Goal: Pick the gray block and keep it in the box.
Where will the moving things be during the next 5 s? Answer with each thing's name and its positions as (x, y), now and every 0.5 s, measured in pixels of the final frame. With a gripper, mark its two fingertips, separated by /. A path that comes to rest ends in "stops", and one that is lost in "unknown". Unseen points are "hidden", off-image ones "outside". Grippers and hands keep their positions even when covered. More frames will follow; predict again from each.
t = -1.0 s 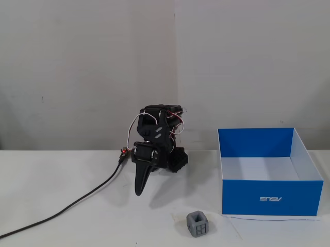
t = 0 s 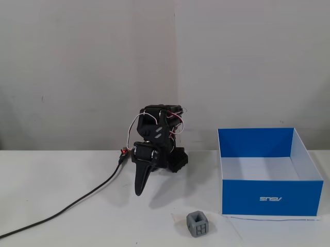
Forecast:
gripper: (141, 197)/(141, 197) (141, 197)/(141, 197) (144, 197)/(144, 197) (153, 193)/(153, 193) (166, 184)/(166, 184) (181, 188)/(182, 189) (188, 196)/(193, 200) (190, 208)/(198, 219) (196, 216)/(207, 230) (196, 220)/(206, 233) (194, 221)/(199, 229)

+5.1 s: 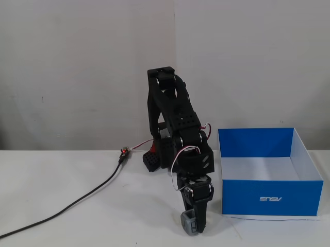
gray block: (191, 222) (210, 192) (245, 151) (264, 149) (262, 178) stops
gripper: (193, 221)/(199, 229) (211, 198)/(219, 202) (249, 154)/(260, 152) (260, 151)/(273, 149) (252, 156)/(261, 155) (205, 169)/(205, 169) (160, 191)/(160, 191) (153, 199)/(153, 199) stops

